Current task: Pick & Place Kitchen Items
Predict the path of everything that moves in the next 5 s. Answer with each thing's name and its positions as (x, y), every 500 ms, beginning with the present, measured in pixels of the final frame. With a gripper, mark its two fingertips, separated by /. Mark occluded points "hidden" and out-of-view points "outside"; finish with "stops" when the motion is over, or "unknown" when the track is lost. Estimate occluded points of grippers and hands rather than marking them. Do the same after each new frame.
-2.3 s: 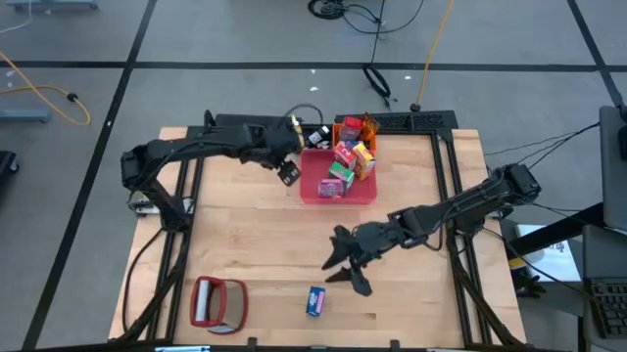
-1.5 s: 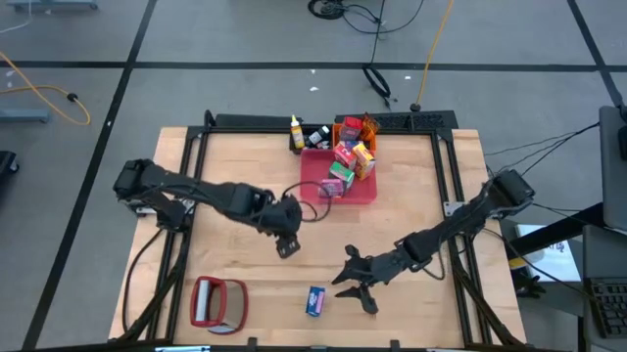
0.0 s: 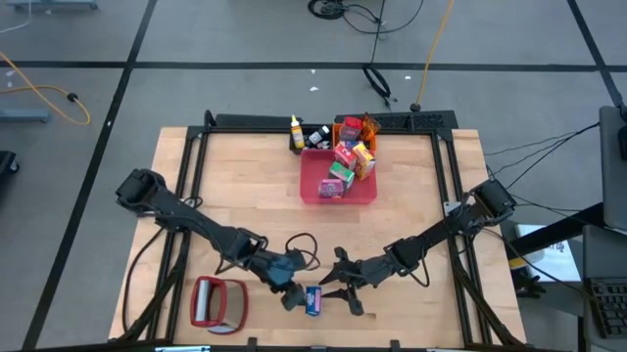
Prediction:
small blue carton: (313, 301) (315, 303) (315, 304) (314, 303) (310, 298) (288, 271) (287, 221) (293, 184) (304, 173) (311, 176) (312, 180)
robot's left gripper: (298, 294)/(305, 305) (309, 295)/(316, 303) (313, 297)/(317, 302) (315, 298)/(315, 298) (311, 294)/(311, 294) (290, 274)/(290, 274) (284, 217)/(284, 217) (289, 178)/(289, 178) (302, 170)/(302, 170) (309, 173)/(309, 173) (307, 173)/(312, 174)
robot's right gripper: (322, 296)/(320, 285) (322, 296)/(319, 286) (323, 298)/(321, 290) (322, 295)/(322, 293) (321, 294)/(320, 287) (319, 293)/(317, 283) (316, 292)/(313, 283) (312, 286)/(308, 277) (309, 277)/(305, 268) stops

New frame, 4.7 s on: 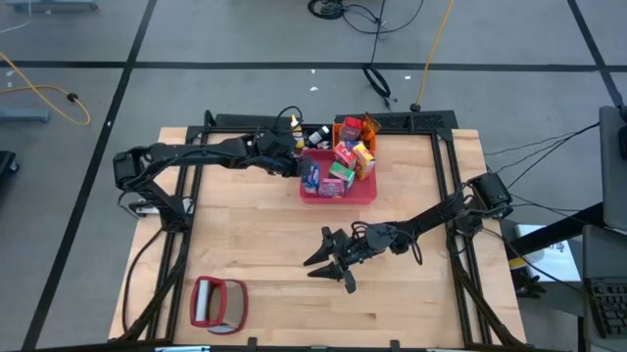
robot's left gripper: (309, 173)/(310, 173) (306, 173)/(313, 174) (317, 176)/(323, 178) (290, 164)/(297, 173) (239, 170)/(246, 184) (237, 194)/(243, 206) (245, 215)/(248, 227) stops
robot's right gripper: (307, 274)/(304, 265) (307, 274)/(304, 265) (307, 271)/(303, 262) (335, 232)/(334, 224) (391, 208)/(387, 202) (389, 204)/(389, 197) (394, 193)/(396, 186) (390, 200)/(393, 192) stops

